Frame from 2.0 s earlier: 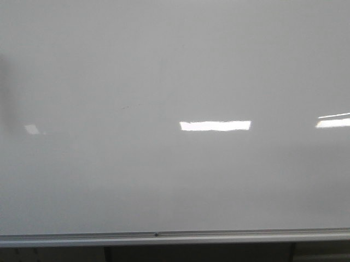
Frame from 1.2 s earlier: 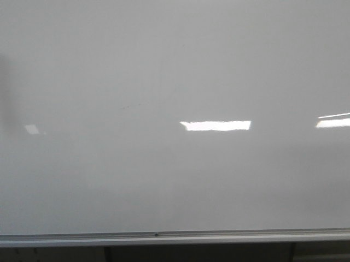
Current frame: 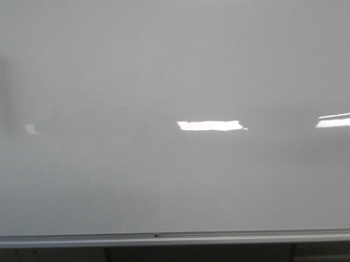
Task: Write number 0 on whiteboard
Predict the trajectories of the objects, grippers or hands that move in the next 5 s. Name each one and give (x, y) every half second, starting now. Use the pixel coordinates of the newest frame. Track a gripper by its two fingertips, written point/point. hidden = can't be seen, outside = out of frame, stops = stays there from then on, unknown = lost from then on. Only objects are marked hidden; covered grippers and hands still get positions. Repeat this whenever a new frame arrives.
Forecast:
robot's left gripper: outside outside outside outside outside outside outside (84, 133)/(89, 133) (112, 151)/(113, 150) stops
robot's right gripper: outside outside outside outside outside outside outside outside outside outside/(188, 45) (152, 37)/(171, 69)

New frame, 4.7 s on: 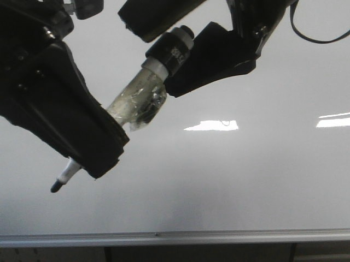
white marker with black band and taped magnet: (124, 108) (125, 107) (151, 109) (279, 62) (340, 18) (329, 12) (302, 5) (277, 2) (284, 13) (296, 25) (291, 23)
robot's left gripper: (113, 151)/(113, 149) (113, 150)/(113, 149) (121, 145)/(123, 135) (121, 142)/(127, 134) (123, 140)/(123, 140) stops
robot's right gripper: (148, 22)/(175, 69) (157, 46)/(166, 62) (167, 50)/(176, 64) (292, 21)/(303, 26) outside outside outside outside outside outside outside

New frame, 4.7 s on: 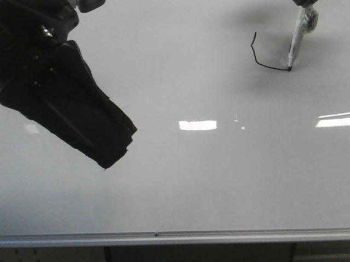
white marker with black band and taped magnet: (301, 30) (285, 18) (269, 7) (248, 2) (220, 6) (191, 9) (173, 24) (162, 44) hidden hidden hidden
robot's left gripper: (122, 140)/(122, 140) (122, 140)/(122, 140) (122, 140)/(122, 140) (136, 125)/(137, 124) (161, 77)/(172, 27) (181, 54)/outside (186, 34)/(189, 22) (161, 79)/(164, 74) outside outside outside

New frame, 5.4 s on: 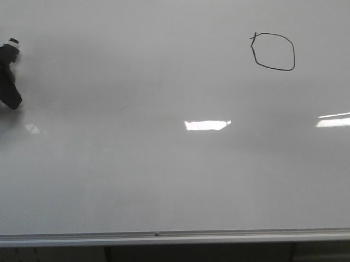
robot's left gripper: outside/(11, 99) outside outside outside stops

